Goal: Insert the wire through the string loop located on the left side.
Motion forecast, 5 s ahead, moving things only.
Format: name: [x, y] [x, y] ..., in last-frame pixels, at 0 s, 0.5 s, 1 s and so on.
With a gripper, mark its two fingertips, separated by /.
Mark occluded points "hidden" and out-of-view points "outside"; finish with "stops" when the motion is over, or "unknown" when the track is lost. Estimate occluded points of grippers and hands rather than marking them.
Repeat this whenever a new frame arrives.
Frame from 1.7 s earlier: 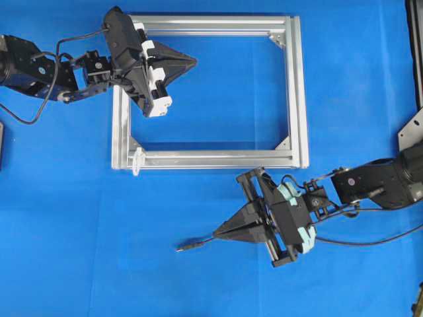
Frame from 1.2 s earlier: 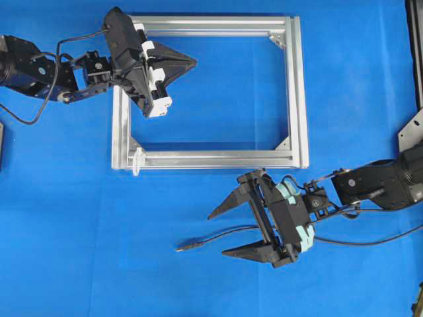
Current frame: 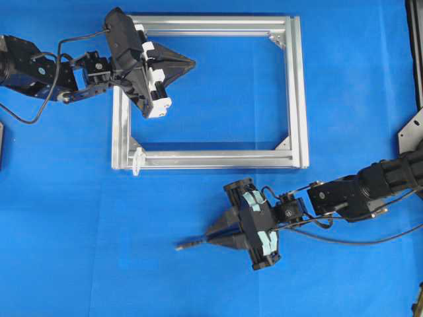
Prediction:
black wire with plug: [299, 232] [299, 232] [298, 229] [298, 228] [298, 228] [298, 228] [300, 223] [301, 188] [302, 183] [294, 183] [285, 187]
robot's right gripper: [210, 245]/[207, 237] [209, 242]/[209, 241] [211, 240]/[210, 240] [212, 240]/[212, 239] [212, 240]/[212, 239] [212, 240]/[212, 239] [213, 236]/[212, 235] [210, 170]/[210, 170] [212, 160]/[212, 159] [198, 161]/[198, 160] [177, 162]/[177, 161]

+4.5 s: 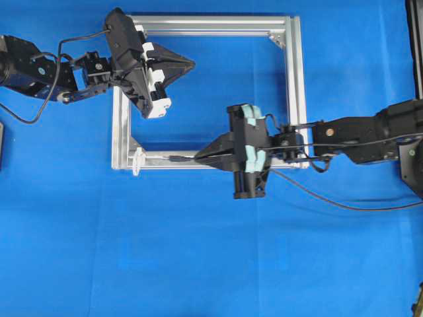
black wire with plug: [294, 183] [285, 187] [282, 190] [282, 190] [282, 190] [281, 190] [273, 190] [265, 192] stops
robot's left gripper: [194, 63]/[195, 66] [194, 63]/[195, 66] [194, 63]/[195, 66] [194, 63]/[195, 66] [194, 63]/[195, 66] [194, 63]/[195, 66] [194, 63]/[195, 66] [194, 64]/[195, 67] [179, 68]/[180, 70] [118, 83]/[119, 86] [89, 93]/[90, 95]
robot's right gripper: [197, 161]/[197, 160] [177, 162]/[177, 161] [177, 162]/[177, 161] [177, 162]/[177, 161] [178, 162]/[178, 161] [178, 162]/[178, 161] [161, 164]/[161, 163] [139, 165]/[139, 164] stops

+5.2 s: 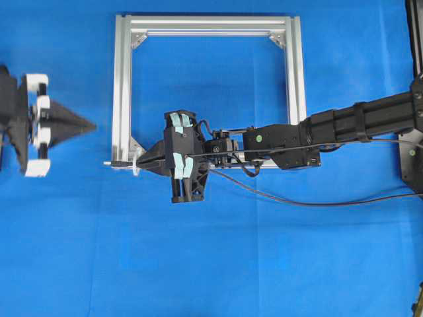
black wire with plug: [262, 193] [262, 193] [262, 193] [262, 193] [262, 193] [262, 193] [262, 193] [262, 193] [262, 193] [256, 193] [241, 194]
robot's left gripper: [93, 127]/[93, 130] [93, 157]/[92, 160] [97, 136]/[90, 181] [116, 135]/[112, 178] [124, 139]/[121, 180] [124, 139]/[121, 180] [121, 161]/[121, 168] [122, 162]/[121, 168] [123, 162]/[122, 168] [118, 161]/[118, 167] [82, 156]/[81, 163]
robot's right gripper: [138, 165]/[138, 164] [138, 165]/[138, 164] [138, 165]/[138, 164] [138, 165]/[138, 164] [138, 165]/[138, 164] [138, 165]/[138, 164] [138, 165]/[138, 164] [138, 165]/[138, 164] [138, 176]/[139, 152] [152, 183]/[154, 142] [155, 183]/[156, 142]

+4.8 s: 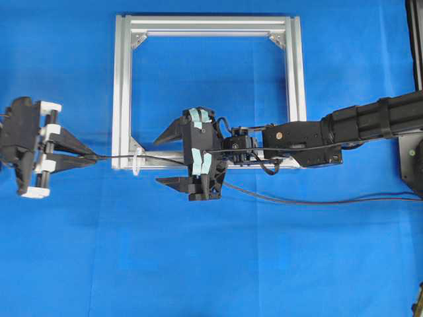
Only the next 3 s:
black wire with plug: [247, 192] [231, 197] [221, 194] [221, 193] [223, 193] stops
robot's left gripper: [95, 157]/[94, 163] [63, 154]/[61, 160] [35, 149]/[34, 156] [35, 151]/[34, 157] [39, 137]/[30, 172] [40, 132]/[29, 175] [41, 125]/[27, 170]
robot's right gripper: [154, 183]/[156, 142] [155, 183]/[156, 142] [155, 183]/[156, 142] [155, 183]/[156, 142] [155, 183]/[156, 142] [152, 181]/[153, 140] [149, 172]/[151, 124]

